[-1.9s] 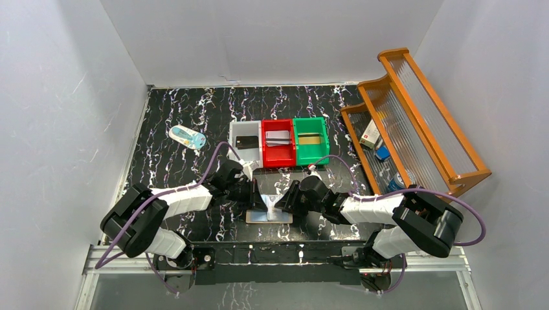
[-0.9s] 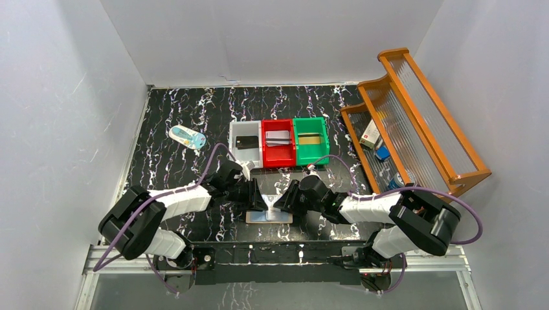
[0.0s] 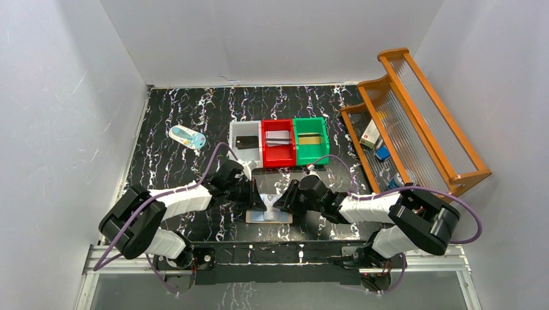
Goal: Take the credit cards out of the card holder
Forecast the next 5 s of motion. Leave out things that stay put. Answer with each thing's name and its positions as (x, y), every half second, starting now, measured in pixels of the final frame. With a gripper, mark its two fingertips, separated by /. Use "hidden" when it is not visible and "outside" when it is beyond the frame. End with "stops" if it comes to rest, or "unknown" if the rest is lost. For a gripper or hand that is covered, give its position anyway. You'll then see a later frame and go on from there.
silver credit card: (271, 206) (269, 206) (269, 206) (268, 206) (266, 206) (257, 196) (248, 193) (255, 193) (261, 194) stops
robot's left gripper: (266, 209)/(266, 209) (264, 209)/(265, 209) (264, 209)/(265, 209) (267, 208)/(269, 208) (264, 208)/(265, 208) (254, 197)/(254, 197) (245, 194)/(246, 194) (255, 195)/(256, 195) stops
robot's right gripper: (275, 205)/(282, 209) (276, 206)/(284, 209) (269, 206)/(278, 208) (270, 205)/(276, 208) (270, 205)/(276, 208) (276, 206)/(285, 208) (275, 195)/(288, 198) (270, 197)/(279, 199) (264, 195)/(266, 195) stops

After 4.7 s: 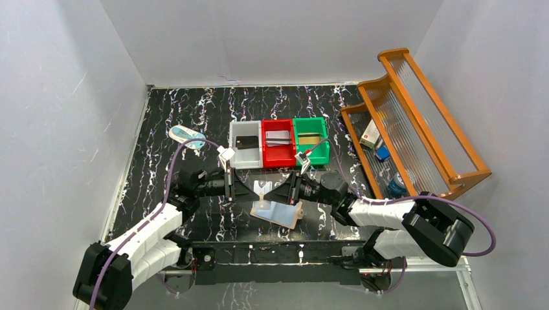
silver credit card: (262, 194) (266, 194) (277, 176) (274, 145) (274, 142) (277, 139) hidden hidden hidden hidden hidden
robot's left gripper: (259, 197)/(259, 197) (251, 192)/(259, 194) (220, 180)/(241, 181) (205, 181)/(228, 178) stops
robot's right gripper: (264, 196)/(264, 196) (268, 197)/(268, 197) (280, 176)/(280, 176) (272, 145)/(272, 145) (274, 144)/(274, 144) (282, 138)/(282, 138) (276, 135)/(276, 135) (278, 132)/(278, 132) (280, 135)/(280, 135) (279, 139)/(281, 133) (280, 139)/(283, 130)

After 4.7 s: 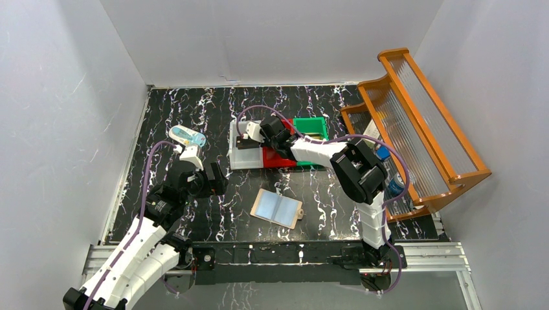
tan card holder with blue sleeves: (276, 208) (276, 208) (276, 208) (276, 208) (276, 208) (276, 208) (276, 208) (276, 208) (268, 210) (261, 212) (262, 212)
robot's left gripper: (203, 183)/(227, 180) (203, 183)/(228, 180) (204, 183)/(228, 181) (203, 183)/(228, 181) (200, 183)/(225, 180) (196, 183)/(221, 179) (194, 183)/(219, 178) (194, 183)/(219, 178) (194, 183)/(219, 178) (194, 183)/(219, 178) (218, 192)/(238, 188)
robot's right gripper: (279, 139)/(281, 133) (279, 139)/(283, 129) (276, 142)/(284, 128) (271, 130)/(287, 122) (266, 192)/(284, 191) (259, 202)/(279, 202) (259, 201)/(278, 202) (261, 202)/(276, 202) (258, 205)/(264, 204) (246, 213)/(258, 207) (255, 208)/(273, 204)

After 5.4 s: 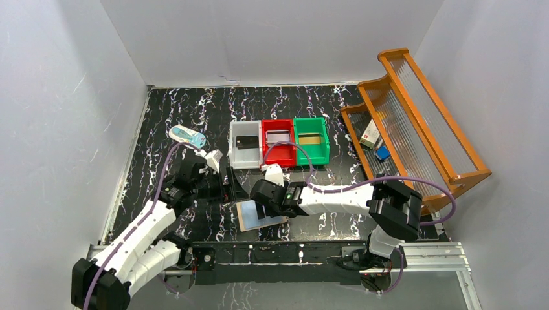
tan card holder with blue sleeves: (262, 212) (257, 213) (251, 215) (250, 215) (251, 214) (252, 213) (250, 213) (248, 213) (245, 213) stops
robot's left gripper: (231, 199)/(248, 195) (235, 211)/(248, 205) (243, 220)/(252, 216) (243, 219)/(252, 216) (242, 218)/(251, 215) (239, 217)/(248, 215) stops
robot's right gripper: (261, 211)/(280, 207) (260, 213)/(279, 209) (256, 212)/(269, 210) (254, 215)/(265, 214) (256, 212)/(270, 212) (256, 211)/(270, 211) (257, 210)/(271, 210) (253, 212)/(267, 212) (243, 210)/(254, 211) (251, 209)/(265, 210) (245, 209)/(258, 210)

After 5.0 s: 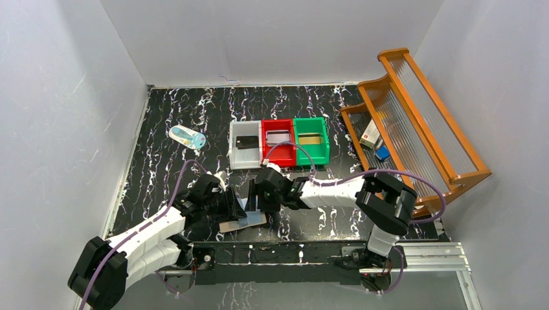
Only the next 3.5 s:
tan card holder with blue sleeves: (243, 214) (243, 214) (251, 210) (259, 207) stops
robot's left gripper: (239, 218)/(246, 215) (238, 218)/(245, 216) (239, 217)/(246, 215) (236, 206)/(244, 205) (232, 202)/(243, 199) (225, 199)/(239, 196) (206, 173)/(232, 171) (165, 144)/(192, 133)
robot's right gripper: (245, 210)/(260, 210) (241, 211)/(249, 212) (253, 212)/(256, 213) (269, 206)/(273, 206) (271, 198)/(278, 198) (254, 210)/(259, 210) (265, 170)/(285, 167) (311, 129)/(337, 130)

